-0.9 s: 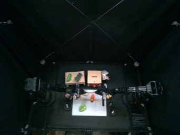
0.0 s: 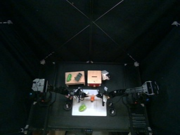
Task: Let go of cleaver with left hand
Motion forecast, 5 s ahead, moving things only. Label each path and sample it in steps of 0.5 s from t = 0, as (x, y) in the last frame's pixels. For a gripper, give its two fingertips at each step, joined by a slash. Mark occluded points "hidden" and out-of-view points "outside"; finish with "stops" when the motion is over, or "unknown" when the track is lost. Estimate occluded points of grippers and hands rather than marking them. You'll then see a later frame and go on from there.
orange carrot tip half: (93, 96) (93, 96) (93, 96) (93, 96) (93, 96) (92, 95) (90, 89) (90, 88) stops
orange carrot stem half: (92, 99) (92, 99) (92, 99) (92, 99) (92, 99) (92, 100) (91, 104) (90, 108) (89, 112) (90, 122) (98, 133)

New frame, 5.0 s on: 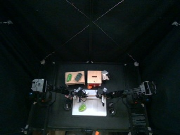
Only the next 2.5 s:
robot's left gripper: (88, 97)/(88, 99) (88, 97)/(88, 99) (88, 97)/(87, 99) (88, 96)/(87, 100) (87, 94)/(87, 99) (83, 91)/(83, 97)
robot's right gripper: (96, 96)/(97, 94) (96, 96)/(97, 94) (96, 96)/(96, 95) (96, 96)/(97, 95) (96, 97)/(97, 95) (100, 97)/(100, 95)

